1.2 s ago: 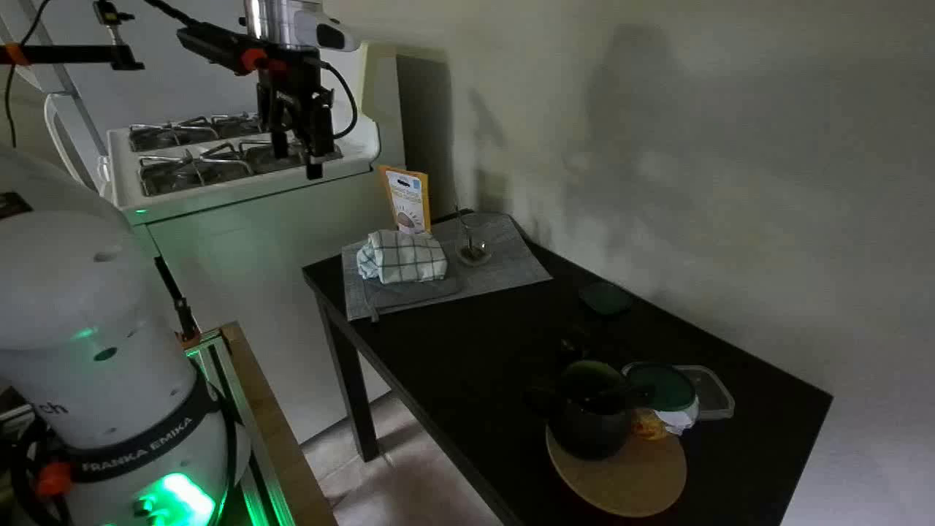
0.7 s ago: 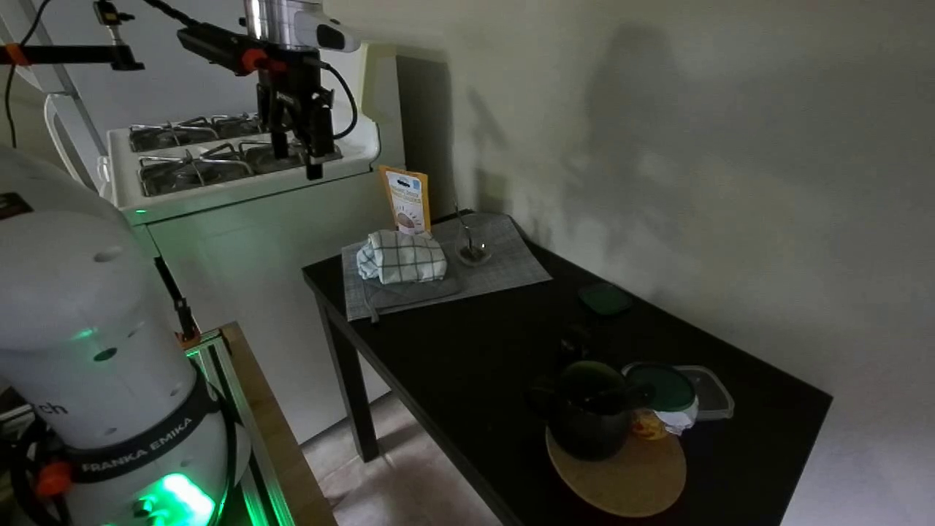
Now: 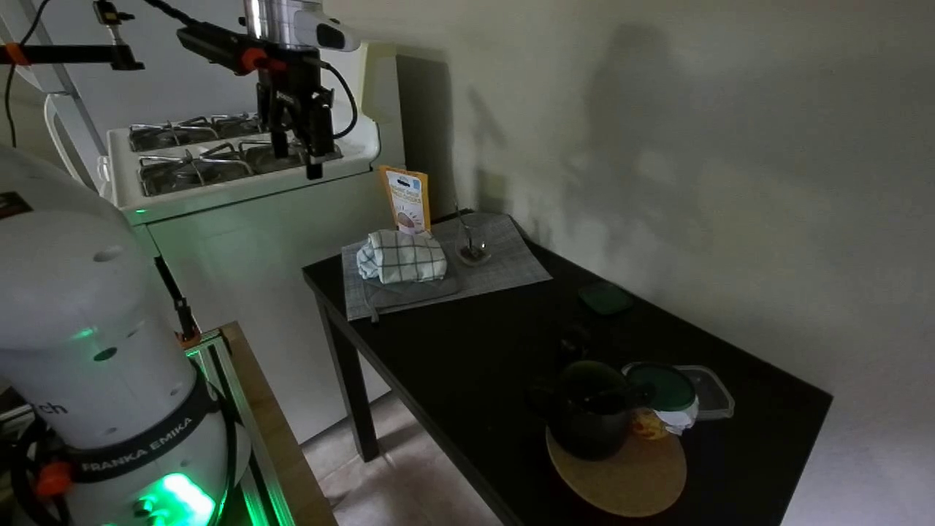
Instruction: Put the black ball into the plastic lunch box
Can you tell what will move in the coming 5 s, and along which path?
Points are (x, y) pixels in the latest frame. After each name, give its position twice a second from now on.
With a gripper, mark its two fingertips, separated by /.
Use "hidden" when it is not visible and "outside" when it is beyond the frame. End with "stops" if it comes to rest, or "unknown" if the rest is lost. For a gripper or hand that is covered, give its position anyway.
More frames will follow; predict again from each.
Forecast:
gripper: (317, 179)/(285, 160) (341, 184)/(310, 160) (407, 225)/(377, 199) (445, 252)/(416, 227) (489, 246)/(453, 224) (585, 249)/(534, 234) (599, 254)/(547, 236) (575, 282)/(532, 258) (588, 324)/(545, 297) (604, 342)/(560, 315) (595, 337)/(552, 312)

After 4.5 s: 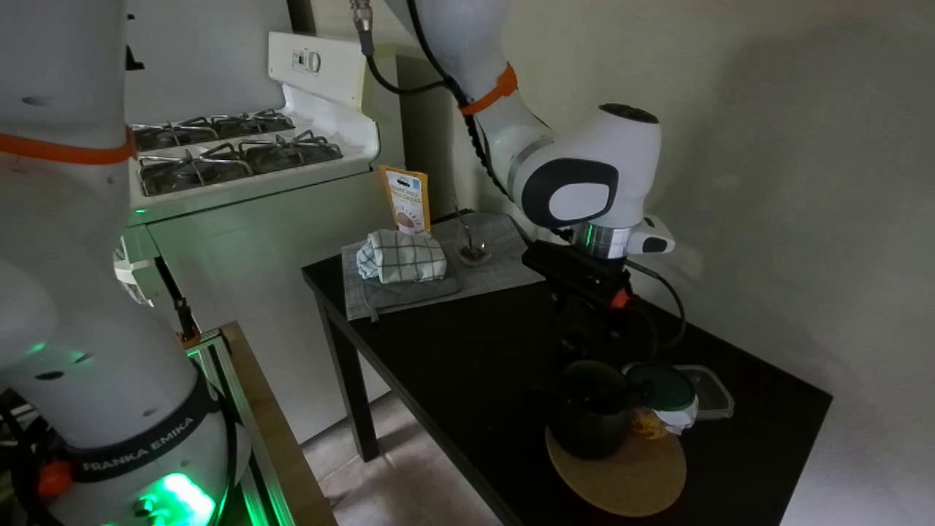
black ball: (574, 343) (574, 343) (573, 342) (579, 335) (633, 331) (695, 343) (724, 364) (738, 355) (723, 354) (709, 370) (700, 389)
gripper: (605, 342)/(561, 315) (594, 337)/(552, 312) (588, 349)/(547, 324) (578, 349)/(557, 336) (637, 323)/(614, 311) (706, 359)/(683, 336) (749, 358)/(730, 332) (765, 338)/(746, 314) (741, 335)/(723, 312) (732, 344)/(708, 310) (737, 340)/(699, 295)

